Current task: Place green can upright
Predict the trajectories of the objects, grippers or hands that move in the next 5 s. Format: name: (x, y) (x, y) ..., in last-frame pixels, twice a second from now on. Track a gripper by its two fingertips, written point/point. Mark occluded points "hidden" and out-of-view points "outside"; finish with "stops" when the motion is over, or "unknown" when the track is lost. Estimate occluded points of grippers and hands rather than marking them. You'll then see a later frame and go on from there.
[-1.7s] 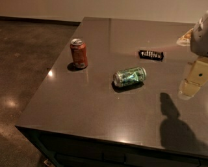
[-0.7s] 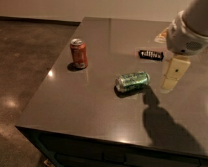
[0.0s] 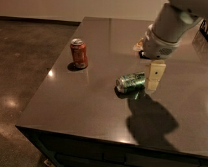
green can: (133, 83) (132, 81) (131, 79) (130, 78) (131, 79) (132, 75) (132, 69) (133, 64) (133, 60) (131, 57) (132, 56)
robot gripper: (149, 92)/(135, 48) (147, 94)/(131, 55) (145, 95)/(128, 62) (142, 95)/(126, 69) (138, 89)/(129, 72) (139, 85)/(131, 68) (139, 79)/(130, 63) (139, 73)/(129, 58) (139, 68)/(127, 53) (138, 64)/(125, 50) (140, 61)/(126, 47)

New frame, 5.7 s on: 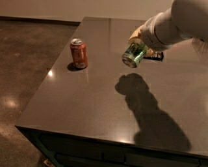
green can: (136, 53) (138, 52) (138, 50) (136, 49) (134, 48) (134, 49) (133, 50) (131, 52) (129, 57) (129, 61) (130, 65)
robot gripper: (144, 57)/(129, 43) (145, 52)/(130, 44) (145, 48)/(129, 44) (143, 44)/(126, 44) (143, 40)/(123, 42) (144, 41)/(124, 44) (143, 43)/(122, 46) (142, 45)/(120, 49) (140, 49)/(119, 54) (139, 53)/(118, 58) (139, 57)/(118, 62)

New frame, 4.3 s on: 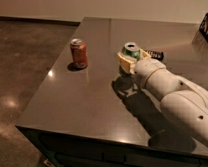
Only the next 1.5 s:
green can: (129, 60) (130, 64) (129, 68) (127, 69)
robot gripper: (139, 52)/(118, 56) (139, 56)/(118, 61) (138, 59)/(118, 65) (136, 60)/(115, 68)

